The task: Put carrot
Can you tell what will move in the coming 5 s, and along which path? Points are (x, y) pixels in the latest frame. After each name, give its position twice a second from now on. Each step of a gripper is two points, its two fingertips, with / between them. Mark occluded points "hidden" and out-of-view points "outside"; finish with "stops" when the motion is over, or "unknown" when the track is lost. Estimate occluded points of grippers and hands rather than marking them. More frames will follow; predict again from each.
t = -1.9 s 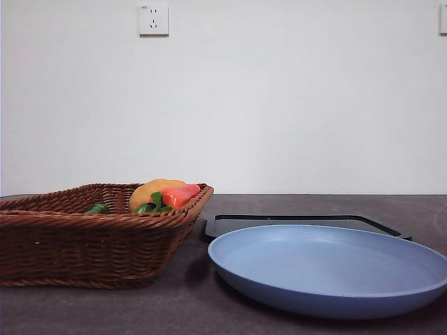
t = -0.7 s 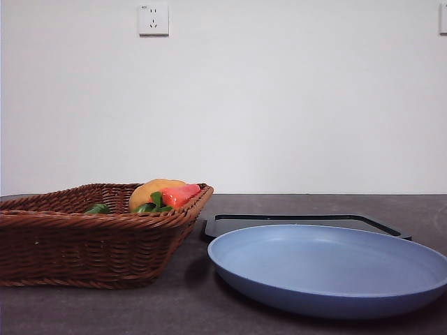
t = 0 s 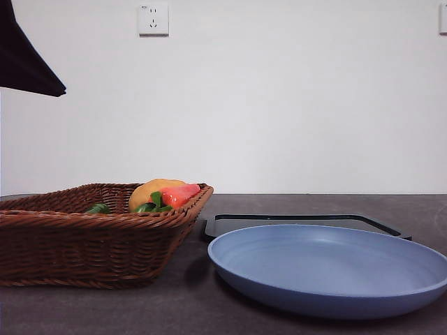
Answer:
blue plate: (329, 269) (329, 268) (337, 254) (352, 207) (358, 170) (358, 170) (358, 170) (357, 170) (353, 180) (350, 204) (307, 191)
toy carrot with green leaves: (167, 200) (167, 200) (167, 200) (167, 200) (167, 200) (167, 200) (171, 177) (208, 96) (312, 150) (337, 188) (296, 183)
left gripper: (66, 88)/(65, 94) (79, 70)/(58, 105) (97, 70)/(72, 105) (139, 99)/(109, 130) (181, 177)/(151, 194) (194, 189)/(161, 200) (185, 169)/(166, 174) (226, 65)/(198, 76) (328, 95)/(295, 108) (298, 22)/(267, 52) outside
right gripper: outside (426, 224)/(446, 241) (435, 231)/(446, 243) outside outside outside outside outside outside outside (371, 188)/(378, 189)

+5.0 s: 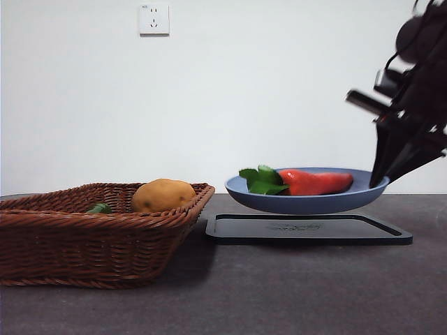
blue plate: (307, 190) (300, 209) (298, 216) stops
toy carrot with green leaves: (296, 182) (293, 201) (291, 209) stops
left gripper: outside outside (134, 8)/(110, 6) (108, 34)/(98, 36) (44, 56)/(43, 62) (6, 80)/(6, 87) outside outside outside outside outside
right gripper: (372, 187)/(379, 188) (355, 202)/(374, 210) (365, 136)/(381, 142) (377, 70)/(384, 74) (389, 57)/(392, 64) (397, 57)/(400, 65) stops

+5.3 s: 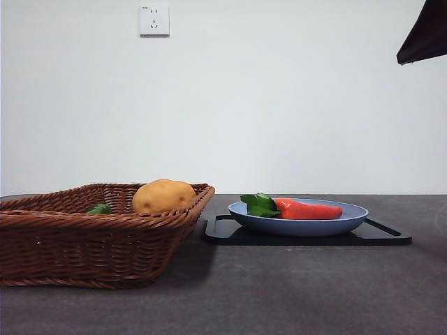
right gripper: (397, 57)/(400, 65) (397, 56)/(401, 65) (413, 42)/(417, 50) outside outside outside outside outside outside outside outside

